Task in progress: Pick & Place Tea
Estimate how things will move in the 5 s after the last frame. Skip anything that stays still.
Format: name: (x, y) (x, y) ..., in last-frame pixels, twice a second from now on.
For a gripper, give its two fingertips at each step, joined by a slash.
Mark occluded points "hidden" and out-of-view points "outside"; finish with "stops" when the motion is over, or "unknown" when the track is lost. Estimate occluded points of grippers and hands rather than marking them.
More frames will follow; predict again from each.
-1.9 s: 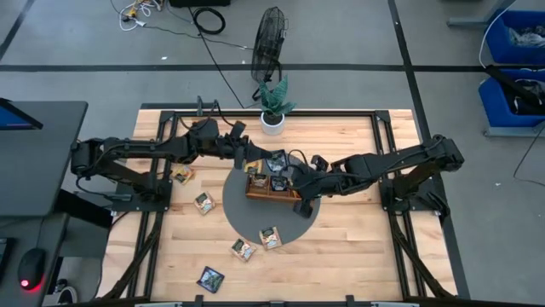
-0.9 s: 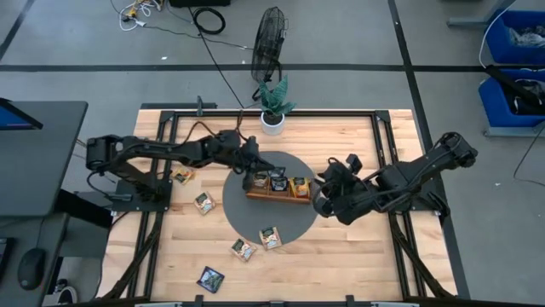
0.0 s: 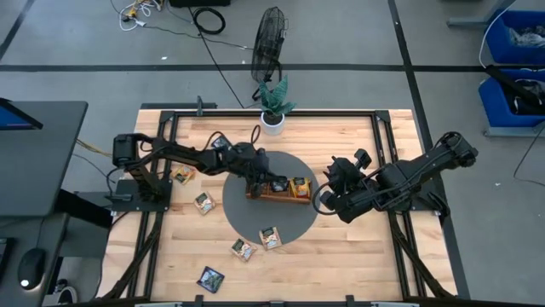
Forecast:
robot's left gripper: (279, 180)/(279, 180) (277, 175)/(277, 175) (278, 182)/(278, 184) (278, 179)/(280, 186) (278, 181)/(278, 186) (265, 189)/(265, 189) (252, 194)/(252, 194) (248, 192)/(248, 192) stops
robot's right gripper: (324, 172)/(328, 168) (325, 171)/(328, 166) (325, 169)/(328, 165) (324, 170)/(328, 165) (315, 178)/(319, 174) (297, 209)/(298, 207) (293, 221)/(294, 221) (284, 245)/(285, 245) (280, 246)/(287, 248) (275, 240)/(282, 243) (274, 242)/(281, 244)

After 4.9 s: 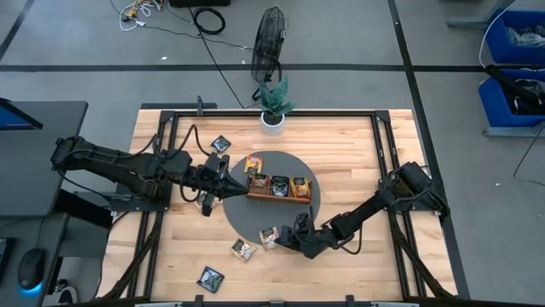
beige tea packet: (270, 238) (269, 238) (267, 240) (265, 240) (262, 235) (262, 223) (264, 218) (267, 221) stops
robot's left gripper: (248, 191)/(248, 191) (248, 191)/(248, 191) (248, 191)/(248, 191) (248, 191)/(248, 191) (248, 191)/(248, 191) (250, 184)/(250, 185) (252, 170)/(248, 177) stops
robot's right gripper: (275, 241)/(282, 244) (275, 243)/(282, 245) (271, 244)/(278, 246) (266, 246)/(273, 247) (267, 242)/(268, 242) (269, 230)/(269, 230) (278, 201)/(278, 201) (278, 188)/(278, 188) (278, 208)/(280, 207) (272, 229)/(283, 225) (275, 227)/(284, 228)

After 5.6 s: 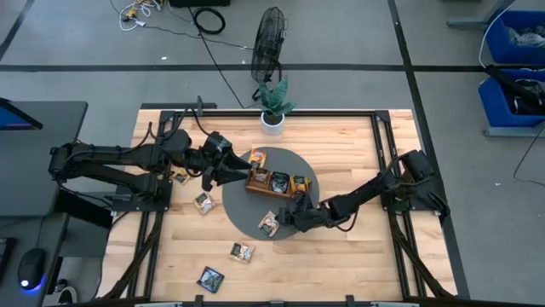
beige tea packet: (269, 224) (269, 224) (267, 224) (264, 222) (262, 212) (272, 181) (283, 154) (281, 143) (280, 144) (279, 145) (270, 148)
robot's left gripper: (252, 167)/(248, 176) (252, 167)/(248, 176) (252, 168)/(248, 176) (252, 168)/(248, 176) (251, 171)/(248, 179) (251, 171)/(249, 179) (251, 149)/(253, 152) (263, 148)/(264, 150) (270, 149)/(271, 150) (275, 147)/(275, 148) (273, 156)/(273, 156)
robot's right gripper: (275, 218)/(283, 219) (276, 220)/(283, 221) (275, 223)/(279, 224) (274, 220)/(274, 220) (273, 212)/(273, 212) (286, 181)/(286, 181) (297, 158)/(297, 158) (295, 148)/(295, 148) (294, 147)/(294, 147) (293, 147)/(293, 147) (290, 152)/(291, 152)

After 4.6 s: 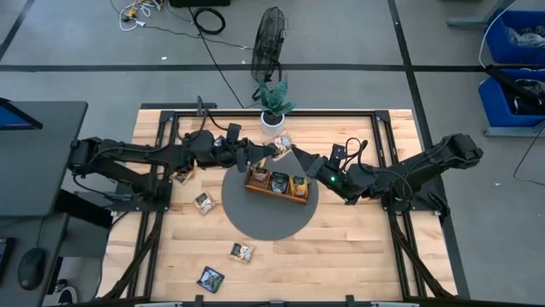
beige tea packet: (279, 146) (268, 149) (256, 152) (244, 155) (249, 152) (254, 170) (258, 176) (259, 177) (259, 177) (259, 175) (256, 162)
robot's left gripper: (275, 150)/(275, 150) (271, 156)/(271, 156) (252, 156)/(252, 156) (238, 156)/(238, 156) (240, 150)/(240, 150) (246, 168)/(246, 169) (251, 176)/(251, 177) (252, 177)/(252, 177) (252, 177)/(252, 177) (253, 172)/(252, 175) (246, 136)/(247, 145)
robot's right gripper: (293, 147)/(293, 147) (292, 155)/(293, 154) (309, 169)/(313, 166) (317, 174)/(321, 171) (321, 174)/(327, 171) (312, 176)/(316, 171) (288, 180)/(290, 173) (266, 180)/(269, 172) (263, 180)/(264, 177) (267, 179)/(267, 179) (268, 164)/(268, 164)

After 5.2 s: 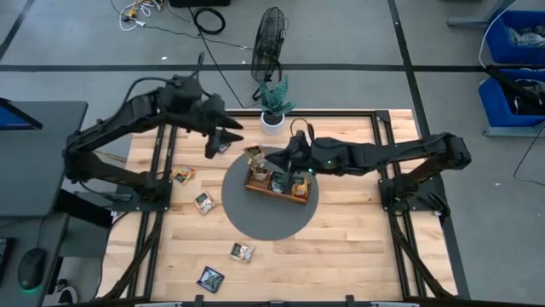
beige tea packet: (255, 155) (254, 145) (254, 144) (252, 145) (252, 151) (257, 164) (257, 171) stops
robot's left gripper: (242, 129)/(242, 139) (244, 132)/(244, 142) (245, 134)/(244, 140) (243, 139)/(243, 139) (245, 147)/(245, 147) (250, 160)/(250, 160) (250, 169)/(250, 169) (254, 172)/(254, 172) (257, 167)/(256, 172) (261, 160)/(261, 166) (263, 149)/(263, 152)
robot's right gripper: (265, 157)/(265, 157) (263, 147)/(263, 147) (261, 145)/(261, 145) (266, 152)/(267, 149) (297, 145)/(301, 135) (304, 145)/(308, 137) (305, 147)/(309, 139) (305, 148)/(310, 140) (306, 148)/(310, 141) (306, 153)/(311, 145) (303, 155)/(307, 147)

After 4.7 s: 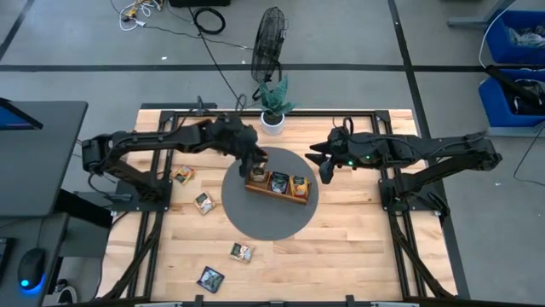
robot's left gripper: (266, 155)/(267, 160) (257, 145)/(258, 148) (245, 139)/(247, 142) (239, 140)/(242, 142) (231, 138)/(233, 141) (210, 145)/(211, 147) (192, 165)/(195, 166) (189, 171)/(193, 172) (187, 171)/(197, 174) (185, 172)/(193, 175) (185, 174)/(193, 177)
robot's right gripper: (305, 155)/(310, 147) (301, 162)/(305, 154) (303, 166)/(306, 157) (310, 161)/(312, 152) (311, 156)/(314, 147) (313, 142)/(317, 134) (314, 138)/(319, 131) (315, 140)/(320, 133) stops

